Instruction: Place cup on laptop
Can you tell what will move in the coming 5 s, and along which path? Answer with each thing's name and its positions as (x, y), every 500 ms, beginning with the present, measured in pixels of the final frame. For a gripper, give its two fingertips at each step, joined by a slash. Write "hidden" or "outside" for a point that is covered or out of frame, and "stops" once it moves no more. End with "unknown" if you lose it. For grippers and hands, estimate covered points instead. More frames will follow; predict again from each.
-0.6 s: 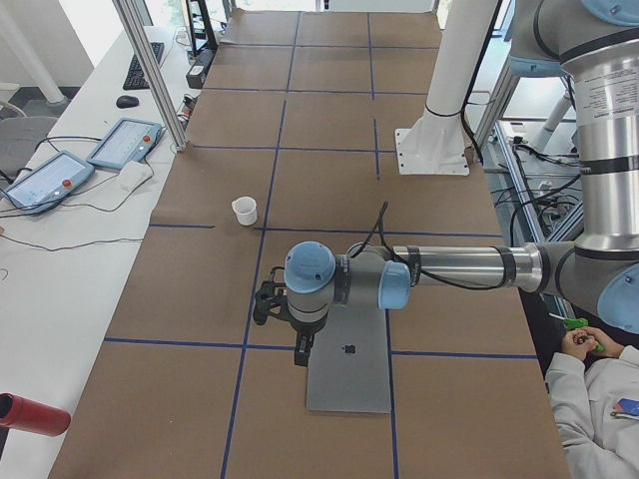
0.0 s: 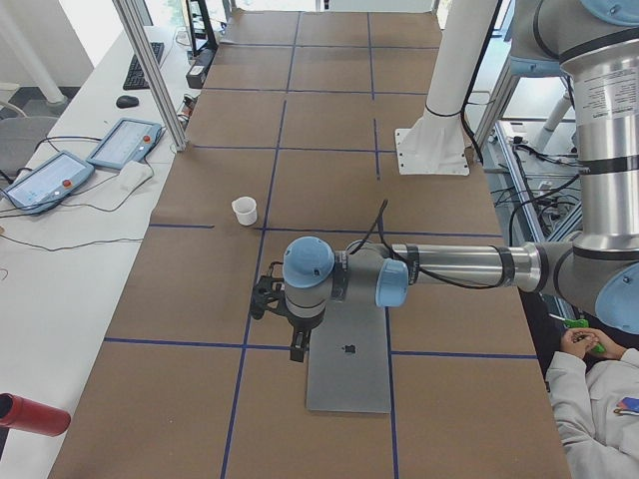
white cup: (245, 211) (245, 211) (245, 211) (245, 211) (245, 211) (247, 210) (249, 210) (248, 204) (246, 197) (275, 226) (321, 276)
robot gripper: (297, 361)/(299, 351) (272, 307)/(272, 299) (248, 252)/(245, 246) (227, 207)/(222, 202) (222, 198)/(216, 193) (229, 202)/(224, 197) (236, 205)/(232, 201) (233, 202)/(230, 197) (229, 197)/(227, 192) (255, 229)/(254, 224) (296, 280)/(298, 275)

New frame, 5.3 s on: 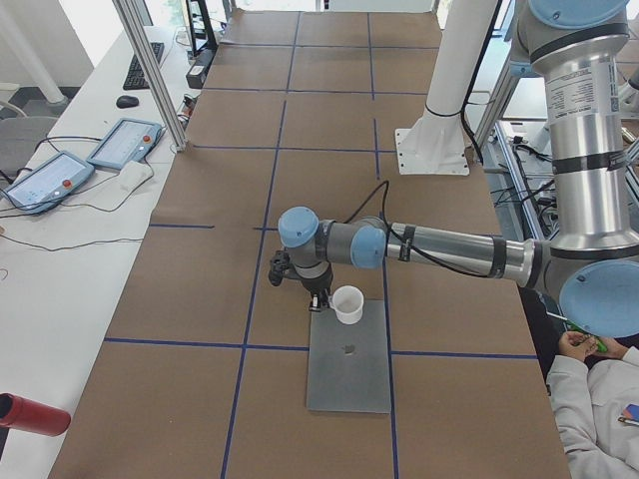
white cup: (347, 304) (348, 320) (348, 336) (348, 344) stops
robot gripper: (321, 310)/(323, 304) (323, 329)/(325, 323) (325, 349)/(327, 343) (324, 359)/(325, 352) (318, 360)/(320, 351) (312, 362)/(315, 350) stops

